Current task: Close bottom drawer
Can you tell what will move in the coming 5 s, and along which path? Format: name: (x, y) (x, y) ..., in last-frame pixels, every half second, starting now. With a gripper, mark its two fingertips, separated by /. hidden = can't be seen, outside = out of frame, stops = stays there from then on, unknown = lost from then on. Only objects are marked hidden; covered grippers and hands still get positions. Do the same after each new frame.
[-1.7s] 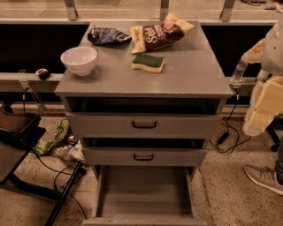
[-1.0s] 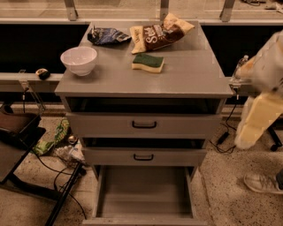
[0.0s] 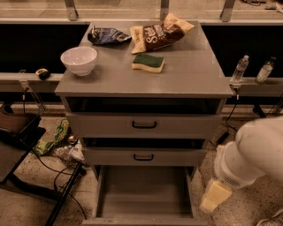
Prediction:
white robot gripper with yellow fingers: (207, 211)/(203, 207) (205, 217)/(201, 214) (203, 224)/(199, 220) outside outside outside outside outside outside outside outside

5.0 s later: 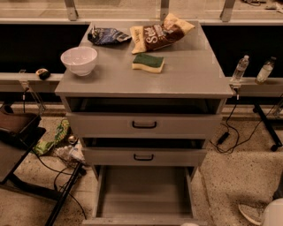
grey drawer with black handle: (145, 196) (145, 196) (145, 194) (145, 192) (145, 189) (145, 184) (145, 178) (145, 175) (145, 173) stops
white robot gripper with yellow fingers: outside outside outside (163, 218)/(160, 222) (162, 215)/(159, 218) (161, 208)/(159, 212) (161, 198)/(158, 202) (162, 185)/(159, 188) (163, 183)/(159, 190) (165, 181)/(158, 193) (168, 176)/(155, 200)

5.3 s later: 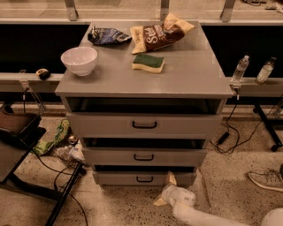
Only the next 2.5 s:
white robot gripper with yellow fingers: (170, 172)/(154, 204) (169, 182)/(159, 201) (172, 202)/(170, 207) (187, 213)/(184, 217) outside outside

